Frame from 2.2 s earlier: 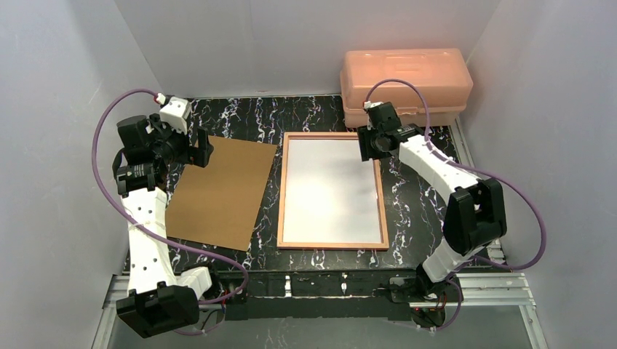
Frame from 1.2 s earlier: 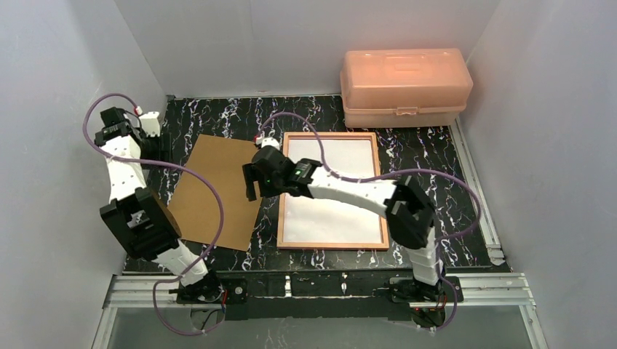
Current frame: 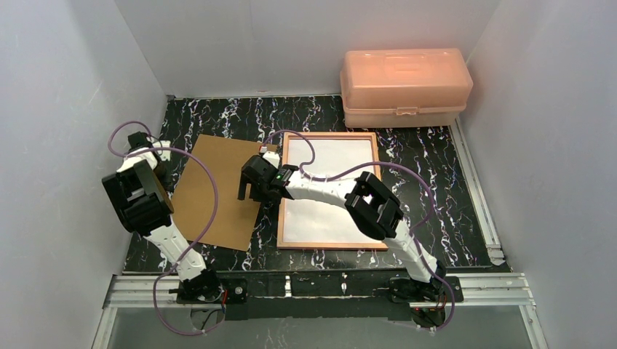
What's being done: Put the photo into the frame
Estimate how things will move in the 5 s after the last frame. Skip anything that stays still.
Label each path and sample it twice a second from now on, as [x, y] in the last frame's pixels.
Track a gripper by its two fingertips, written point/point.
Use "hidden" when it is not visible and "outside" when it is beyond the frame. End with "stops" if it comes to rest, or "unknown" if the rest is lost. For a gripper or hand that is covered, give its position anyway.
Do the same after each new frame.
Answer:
brown backing board: [223, 190] [223, 188] [224, 187] [228, 186] [232, 185] [237, 184] [251, 186] [263, 191] stops
robot's left gripper: [164, 191]/[166, 191] [171, 191]/[172, 191] [176, 191]/[177, 191] [180, 190]/[181, 190] [184, 189]/[185, 189] [189, 188]/[190, 189] [204, 189]/[205, 189] [217, 194]/[218, 195] stops
robot's right gripper: [241, 198]/[265, 201] [237, 193]/[259, 200] [243, 190]/[265, 198] [245, 189]/[267, 197] [247, 185]/[269, 193] [251, 184]/[273, 193] [268, 183]/[289, 193] [288, 184]/[307, 195] [294, 186]/[313, 197] [292, 189]/[309, 198] [297, 197]/[313, 205]

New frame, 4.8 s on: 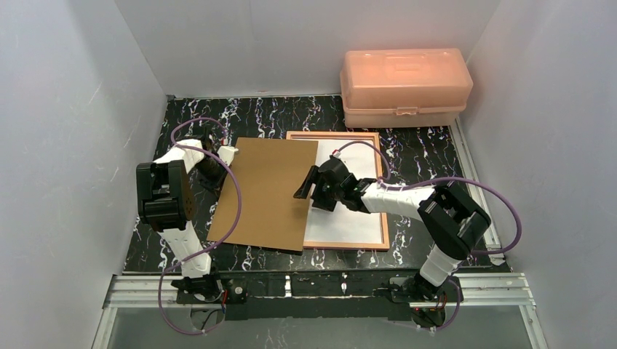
brown backing board: [266, 192] [266, 192] [265, 191] [259, 183] [257, 162] [268, 122] [284, 125] [270, 138] [245, 152] [228, 157] [227, 157]
robot's left gripper: [219, 196]/[219, 196] [219, 196]/[219, 196] [219, 196]/[219, 196] [215, 196]/[215, 196] [201, 133]/[215, 137] [188, 119]/[216, 127] [209, 119]/[232, 132] [210, 109]/[232, 103] [202, 108]/[226, 101] [203, 117]/[218, 114] [208, 130]/[210, 129]
robot's right gripper: [296, 195]/[313, 203] [295, 196]/[309, 203] [295, 199]/[306, 205] [286, 188]/[287, 189] [276, 164]/[276, 164] [304, 124]/[305, 124] [302, 128]/[302, 128] [265, 143]/[265, 143] [243, 144]/[243, 144] [224, 158]/[225, 158] [221, 166]/[222, 166]

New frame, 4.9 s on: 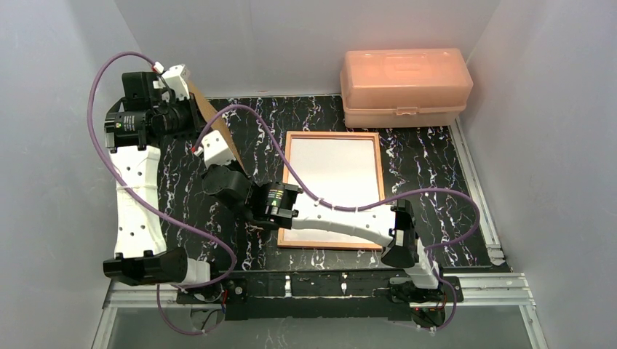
brown backing board: [226, 156] [227, 158] [223, 149] [237, 139] [243, 137] [253, 140] [264, 144] [289, 135] [315, 122] [334, 146] [346, 150]
robot's left gripper: [208, 129]/[210, 129] [208, 131]/[210, 131] [208, 111]/[209, 112] [219, 101]/[220, 102] [224, 96]/[225, 97] [222, 95]/[223, 95] [221, 94]/[222, 95] [228, 125]/[243, 127] [224, 148]/[244, 154] [242, 171]/[257, 175] [269, 180]/[282, 185]
robot's right gripper: [222, 165]/[222, 165] [196, 186]/[224, 168] [249, 158]/[273, 145] [299, 150]/[309, 146] [294, 157]/[292, 156] [286, 162]/[284, 161] [310, 170]/[310, 170] [325, 151]/[325, 151] [338, 124]/[338, 124] [354, 143]/[354, 143] [367, 146]/[367, 146]

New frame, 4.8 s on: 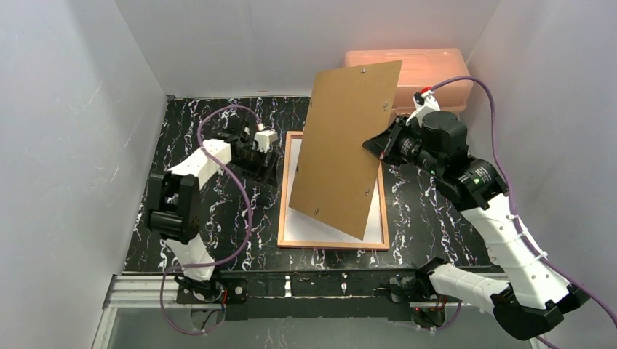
brown backing board: [344, 148] [349, 153] [348, 154] [339, 161] [329, 167] [318, 172] [303, 173] [295, 176] [287, 185] [286, 190] [283, 190]
wooden picture frame: [334, 189] [334, 189] [334, 189] [321, 192] [308, 195] [296, 197] [284, 197] stops
robot's left gripper: [262, 181]/[276, 186] [274, 183]/[285, 187] [277, 182]/[287, 186] [278, 183]/[286, 186] [264, 183]/[269, 184] [241, 190]/[246, 190] [230, 193]/[233, 192] [219, 186]/[230, 182] [208, 182]/[219, 179] [210, 187]/[221, 184] [213, 192]/[223, 189]
robot's right gripper: [365, 143]/[365, 143] [369, 149]/[369, 149] [368, 150]/[368, 150] [365, 151]/[365, 151] [356, 155]/[356, 155] [340, 164]/[340, 164] [329, 163]/[329, 163] [324, 164]/[324, 164] [315, 172]/[315, 172] [313, 177]/[313, 177] [312, 177]/[312, 177]

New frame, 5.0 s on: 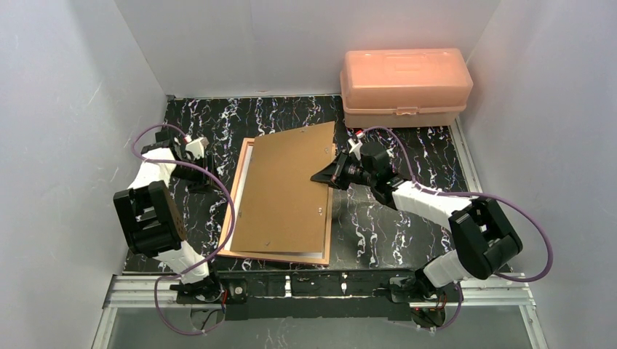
robot's left gripper: [213, 192]/[223, 189] [217, 194]/[224, 192] [222, 194]/[228, 193] [226, 197]/[230, 195] [226, 198]/[231, 197] [228, 201]/[231, 200] [229, 202]/[231, 201] [229, 202]/[231, 201] [229, 202]/[231, 202] [223, 202]/[225, 202] [219, 195]/[226, 194]
robot's right gripper: [312, 178]/[312, 178] [310, 179]/[310, 179] [308, 180]/[308, 180] [307, 177]/[307, 177] [307, 179]/[307, 179] [306, 180]/[306, 180] [306, 181]/[309, 183] [310, 187]/[323, 191] [306, 190]/[325, 192] [305, 192]/[325, 193] [300, 190]/[319, 189]

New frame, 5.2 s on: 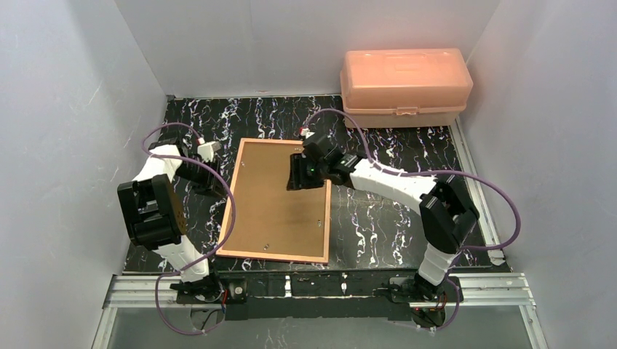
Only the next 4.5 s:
brown backing board: [279, 198] [281, 196] [287, 193] [294, 189] stops
wooden picture frame: [279, 198] [281, 196] [287, 193] [294, 189] stops
robot's left gripper: [219, 196]/[225, 196] [226, 209]/[227, 209] [236, 209]/[236, 209] [242, 205]/[243, 205] [241, 203]/[241, 203] stops
robot's right gripper: [287, 188]/[300, 187] [251, 207]/[261, 204] [266, 210]/[281, 205] [261, 209]/[276, 203] [248, 213]/[261, 206] [245, 215]/[257, 209] [244, 216]/[255, 210] [243, 216]/[253, 211] stops

